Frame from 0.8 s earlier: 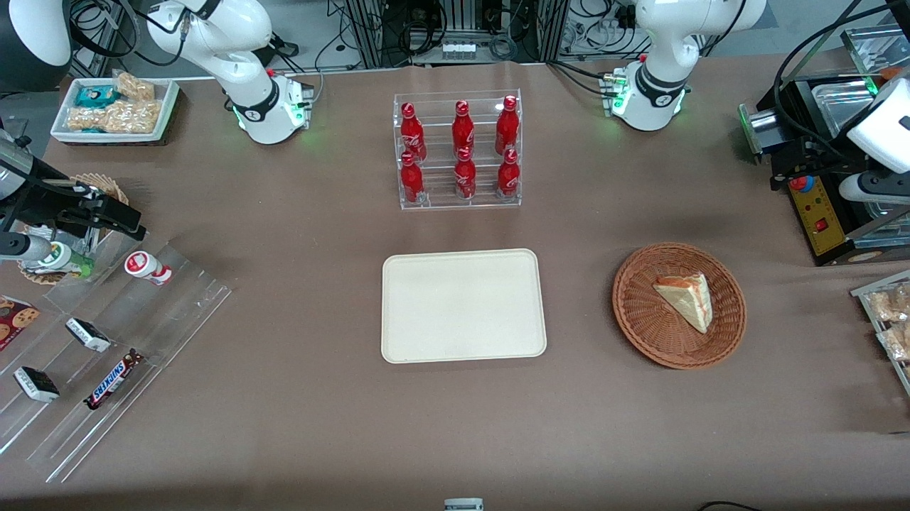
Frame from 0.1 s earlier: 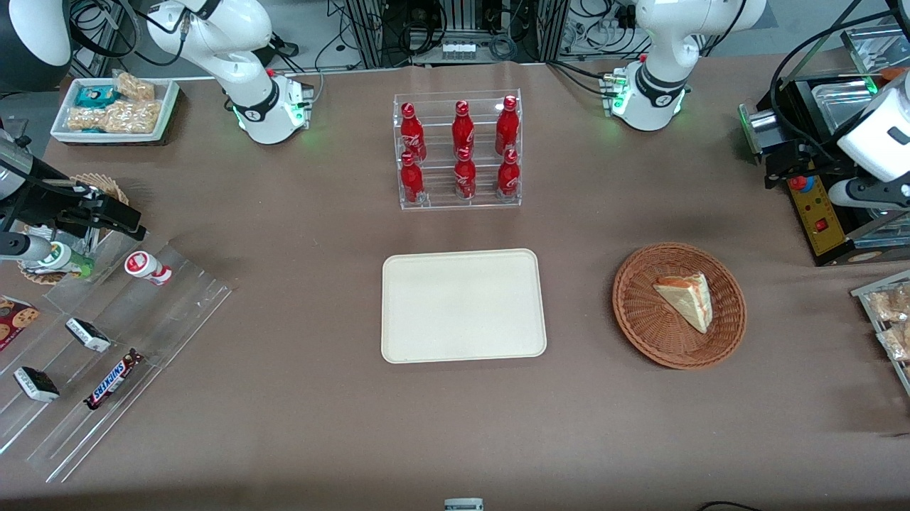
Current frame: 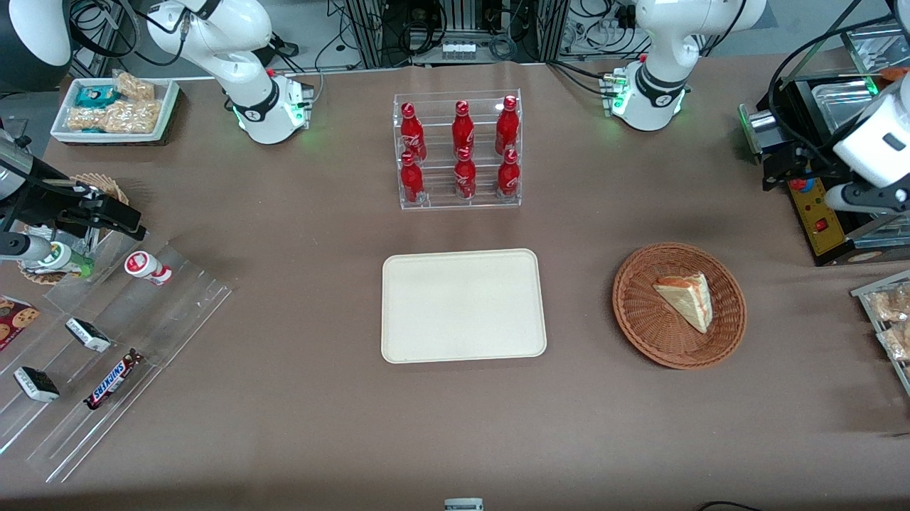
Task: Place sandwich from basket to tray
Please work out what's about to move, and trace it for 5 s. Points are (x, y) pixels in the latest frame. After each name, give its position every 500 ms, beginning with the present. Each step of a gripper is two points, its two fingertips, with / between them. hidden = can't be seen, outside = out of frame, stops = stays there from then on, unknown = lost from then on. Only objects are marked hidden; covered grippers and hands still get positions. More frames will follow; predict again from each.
triangular sandwich: (687, 299) (687, 299) (687, 299) (687, 299) (689, 301) (665, 309) (580, 308) (494, 307) (464, 307) stops
gripper: (766, 186)/(826, 191) (723, 244)/(773, 246) (697, 283)/(738, 274) (693, 303)/(715, 274) (688, 304)/(697, 285) (668, 309)/(675, 299) (543, 300)/(549, 297) (475, 296)/(481, 295) (459, 298)/(471, 296) (455, 297)/(495, 288) (546, 282)/(594, 267)

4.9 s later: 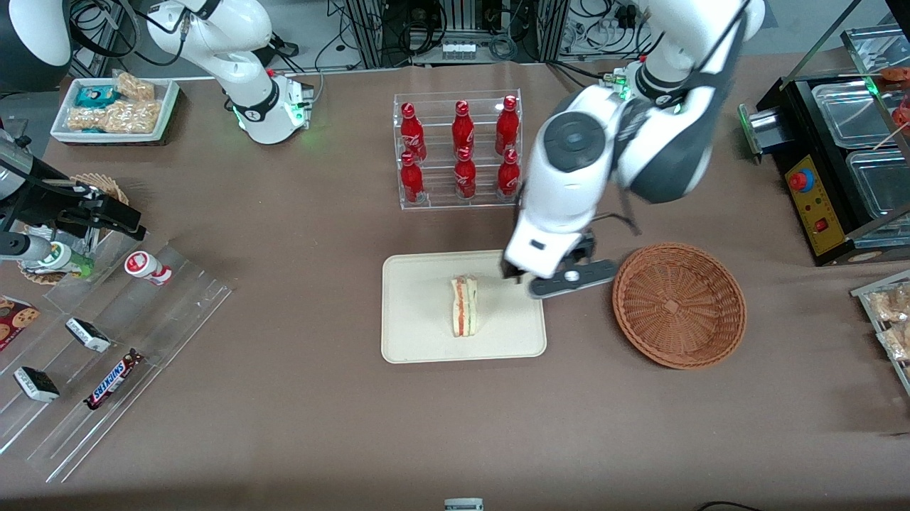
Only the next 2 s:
gripper: (521, 280)/(568, 267) (623, 289)/(671, 275) (724, 241)/(779, 234) (781, 202)/(843, 202) unknown

